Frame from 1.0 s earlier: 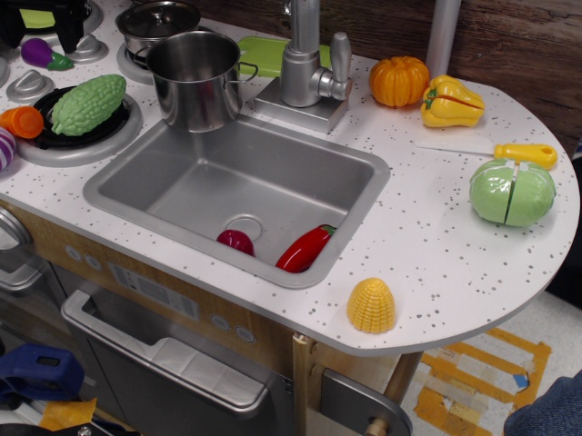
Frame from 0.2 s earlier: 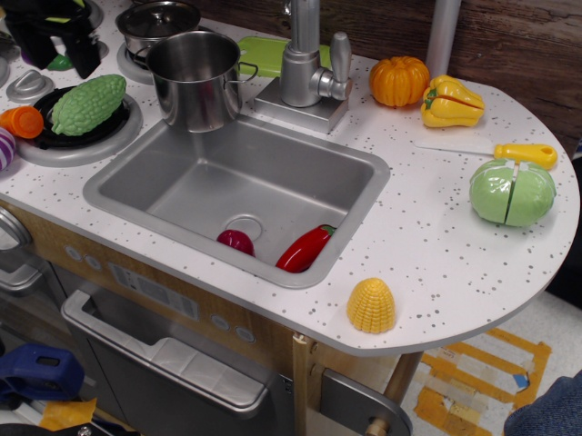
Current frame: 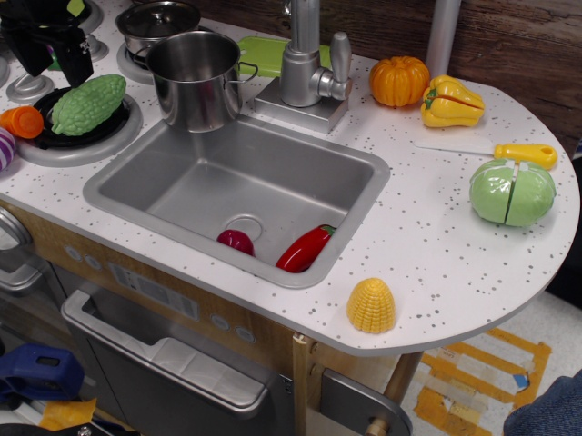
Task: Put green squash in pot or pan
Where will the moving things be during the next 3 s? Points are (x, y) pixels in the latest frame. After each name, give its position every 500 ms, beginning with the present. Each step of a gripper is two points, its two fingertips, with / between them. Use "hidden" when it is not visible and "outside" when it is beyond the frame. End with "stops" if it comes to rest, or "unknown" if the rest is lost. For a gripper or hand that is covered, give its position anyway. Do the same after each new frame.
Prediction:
bumpy green squash: (89, 104) (91, 104) (92, 102) (98, 79) (102, 42) (134, 31) (182, 54)
black robot gripper: (35, 74)/(78, 86) (45, 87)/(84, 98) (59, 118)/(105, 134) (63, 98)/(106, 115) (64, 59)/(106, 79) (97, 31)/(140, 36) (150, 25)/(193, 0)

